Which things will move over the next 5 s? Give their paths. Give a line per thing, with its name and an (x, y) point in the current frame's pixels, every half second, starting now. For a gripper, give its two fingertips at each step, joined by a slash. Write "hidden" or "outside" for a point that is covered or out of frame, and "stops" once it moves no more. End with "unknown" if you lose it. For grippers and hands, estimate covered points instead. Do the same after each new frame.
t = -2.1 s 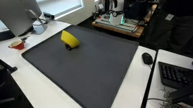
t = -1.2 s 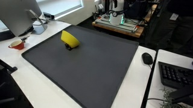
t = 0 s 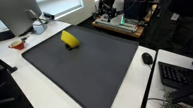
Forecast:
gripper: (101, 16)/(108, 22) (106, 16)/(114, 22) (101, 17)/(109, 23) (100, 17)/(108, 23) (97, 24)/(106, 28) (90, 29)/(99, 29) (90, 30)/(98, 29) (91, 32)/(97, 28) (88, 35)/(91, 30) (87, 36)/(87, 31) (88, 37)/(87, 31)

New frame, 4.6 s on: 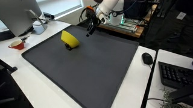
gripper: (87, 36)/(87, 31) (88, 37)/(87, 31) (87, 38)/(83, 32) (86, 38)/(82, 32) (85, 39)/(81, 32) (86, 40)/(82, 33) (88, 42)/(83, 36) (85, 42)/(80, 35) (86, 44)/(81, 39) stops

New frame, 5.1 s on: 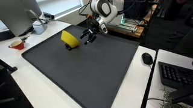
gripper: (85, 44)/(81, 39) (81, 44)/(77, 38) (78, 43)/(76, 41) (78, 43)/(78, 43) (76, 41)/(76, 41) (79, 42)/(77, 39) (83, 39)/(79, 33) (81, 40)/(77, 33) (79, 46)/(75, 40) (77, 47)/(76, 45) (76, 45)/(76, 44)

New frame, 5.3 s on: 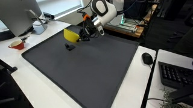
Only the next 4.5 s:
yellow bowl: (72, 36) (72, 31) (71, 30) (71, 30) (71, 30) (71, 31) (71, 32) (71, 37) (71, 39) (70, 40)
gripper: (77, 42)/(77, 41) (77, 36)/(77, 35) (78, 36)/(77, 35) (78, 36)/(77, 35) (78, 36)/(77, 35) (78, 36)/(77, 35) (77, 38)/(77, 37) (76, 41)/(76, 41) (77, 44)/(77, 44) (76, 45)/(74, 42)

